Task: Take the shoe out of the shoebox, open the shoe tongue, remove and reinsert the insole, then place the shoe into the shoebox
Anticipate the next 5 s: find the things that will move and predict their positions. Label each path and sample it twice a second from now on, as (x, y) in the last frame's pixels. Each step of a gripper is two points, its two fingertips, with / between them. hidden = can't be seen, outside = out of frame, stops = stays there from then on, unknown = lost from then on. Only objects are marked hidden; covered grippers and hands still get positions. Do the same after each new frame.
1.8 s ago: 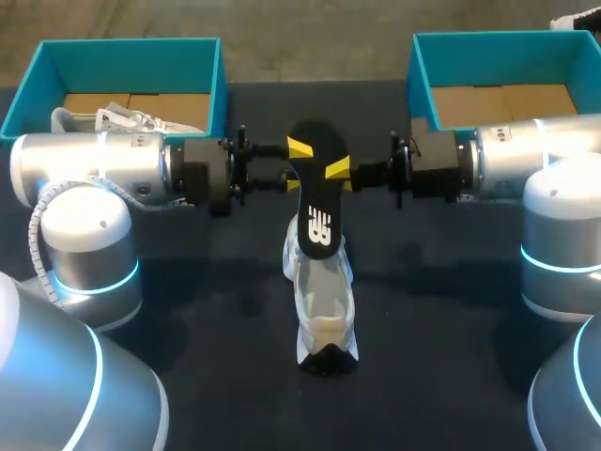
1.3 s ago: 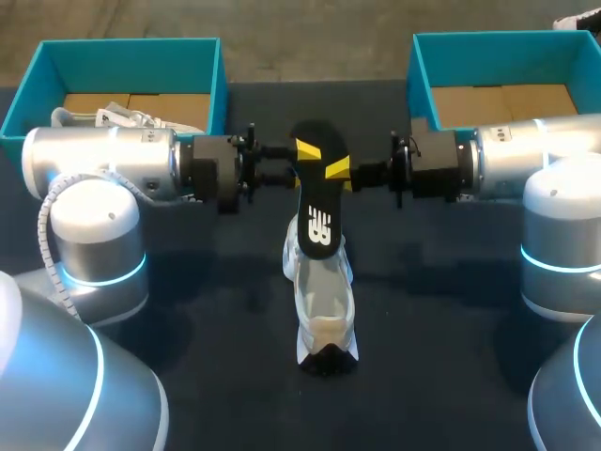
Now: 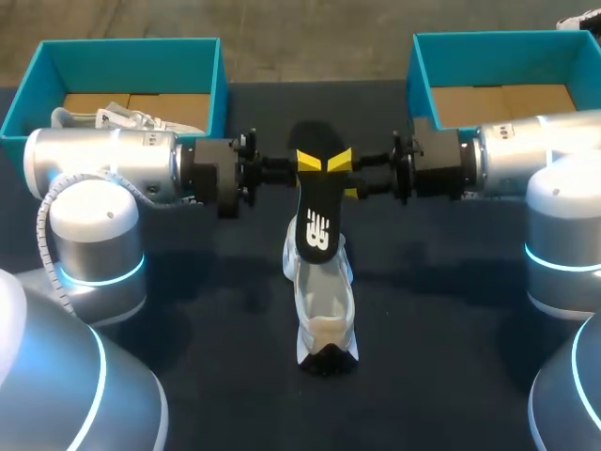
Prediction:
black insole with white logo: (317, 190) (292, 207) (277, 219) (266, 230) (260, 240) (258, 244) (268, 268) (282, 307) (288, 315) (291, 314) (294, 320)
robot's left gripper: (320, 168)/(319, 171) (295, 184)/(294, 188) (276, 197)/(275, 200) (278, 215)/(278, 219) (272, 226)/(271, 230) (272, 227)/(271, 230) (280, 247)/(279, 251) (298, 286)/(298, 291) (302, 302)/(302, 306) stops
robot's right gripper: (329, 169)/(333, 184) (356, 174)/(370, 205) (379, 176)/(402, 203) (386, 207)/(412, 215) (405, 230)/(426, 217) (402, 226)/(424, 214) (409, 251)/(427, 227) (400, 300)/(414, 268) (391, 303)/(406, 270) (387, 336)/(391, 292) (381, 334)/(384, 290)

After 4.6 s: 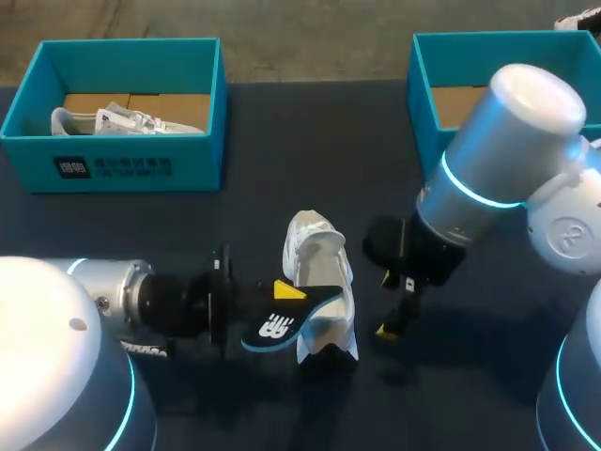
black insole with white logo: (291, 314) (295, 321) (299, 329) (302, 327) (305, 318) (308, 310) (313, 312) (319, 314) stops
robot's left gripper: (304, 300)/(304, 304) (304, 306)/(304, 311) (308, 319)/(308, 323) (310, 318)/(310, 322) (311, 311)/(312, 316) (313, 303)/(313, 307) (312, 300)/(312, 304) (325, 307)/(325, 311) (331, 306)/(331, 310) stops
robot's right gripper: (385, 334)/(389, 291) (376, 334)/(379, 288) (363, 329)/(366, 283) stops

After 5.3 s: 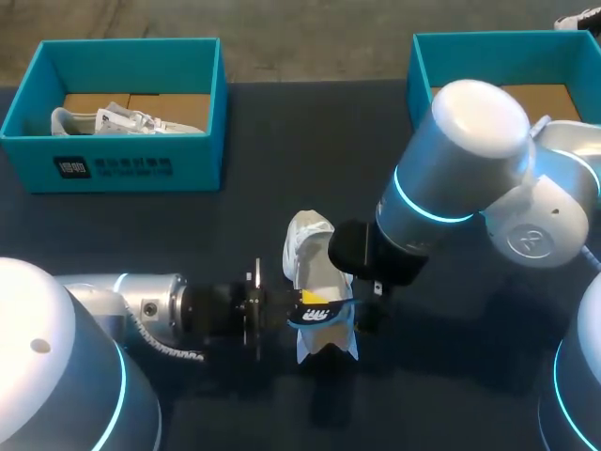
black insole with white logo: (322, 313) (322, 313) (322, 314) (322, 313) (324, 306) (332, 305) (329, 306) (330, 308) (330, 304) (330, 302) (326, 295)
robot's left gripper: (328, 305)/(328, 309) (325, 305)/(325, 309) (325, 305)/(325, 309) (322, 305)/(322, 309) (322, 300)/(322, 303) (327, 298)/(327, 301) (323, 299)/(324, 305) (323, 297)/(323, 307) (330, 293)/(330, 305) (335, 300)/(335, 304) (330, 299)/(330, 303)

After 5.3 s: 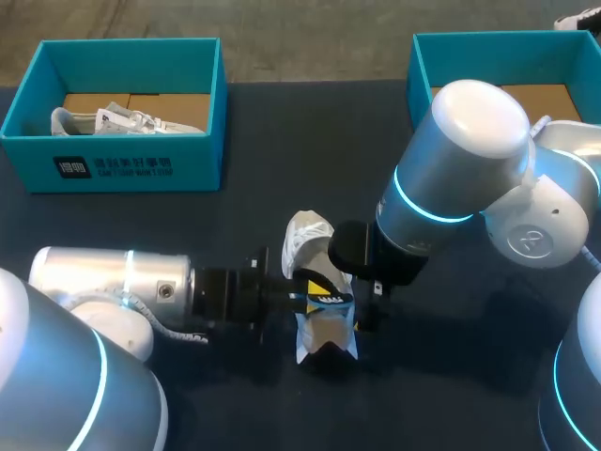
black insole with white logo: (323, 289) (323, 285) (325, 289) (325, 285) (323, 282) stops

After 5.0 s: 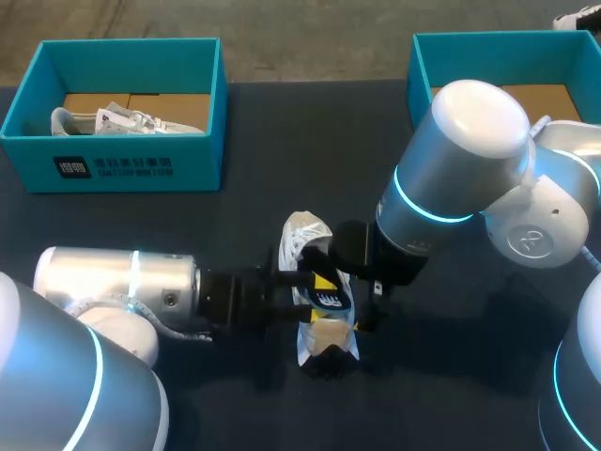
robot's left gripper: (334, 290)/(332, 308) (331, 302)/(331, 306) (325, 299)/(324, 302) (330, 292)/(327, 311) (323, 306)/(322, 308) (328, 301)/(326, 309) (318, 296)/(315, 314) (307, 296)/(301, 316) (292, 292)/(284, 308) (279, 300)/(278, 301) (275, 297)/(274, 297)
robot's right gripper: (360, 328)/(363, 282) (360, 328)/(363, 282) (360, 328)/(363, 282) (360, 328)/(363, 282) (360, 328)/(363, 282) (360, 328)/(363, 282) (360, 328)/(363, 282) (360, 328)/(363, 282) (375, 326)/(376, 280) (423, 317)/(420, 271) (436, 318)/(432, 271)

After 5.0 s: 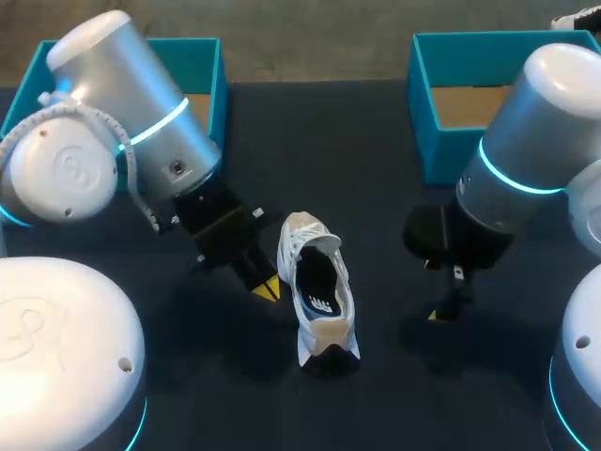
robot's left gripper: (275, 297)/(274, 297) (281, 291)/(280, 291) (296, 280)/(295, 280) (305, 280)/(304, 280) (310, 294)/(309, 294) (307, 300)/(306, 299) (307, 309)/(306, 309) (308, 312)/(307, 312) (323, 315)/(321, 315) (316, 329)/(315, 329) (328, 327)/(327, 327)
robot's right gripper: (436, 318)/(432, 271) (466, 312)/(460, 267) (490, 312)/(485, 267) stops

